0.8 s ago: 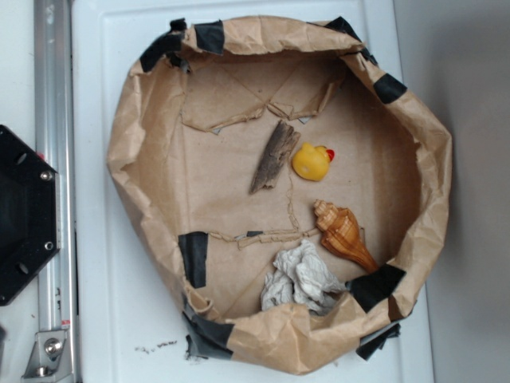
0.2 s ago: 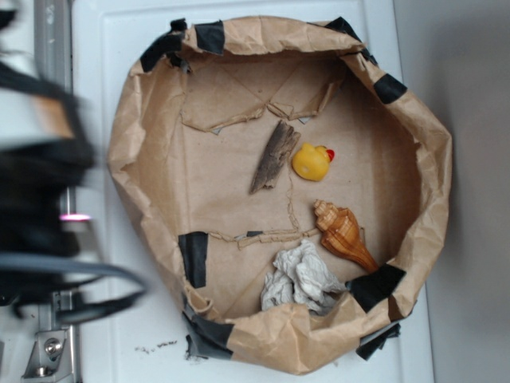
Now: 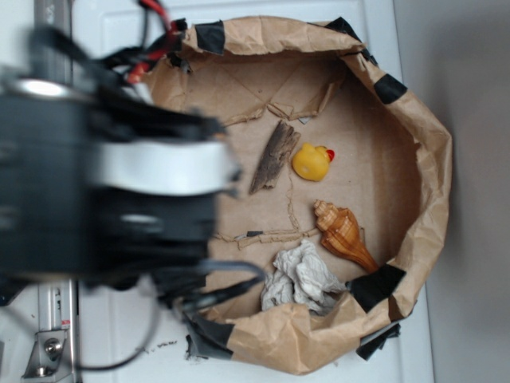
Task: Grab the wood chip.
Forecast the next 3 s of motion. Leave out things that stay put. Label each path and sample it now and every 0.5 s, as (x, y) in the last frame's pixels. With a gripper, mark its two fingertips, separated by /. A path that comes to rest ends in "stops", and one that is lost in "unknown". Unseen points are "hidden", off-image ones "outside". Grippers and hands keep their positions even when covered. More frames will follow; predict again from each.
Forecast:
orange conch shell: (343, 235) (345, 233) (346, 230) (347, 227) stops
black robot gripper: (171, 140)/(167, 251) (252, 128)/(261, 225) (294, 123)/(313, 210) (277, 128)/(301, 214) (260, 132)/(290, 217) (264, 134)/(287, 211) (269, 140)/(281, 195)

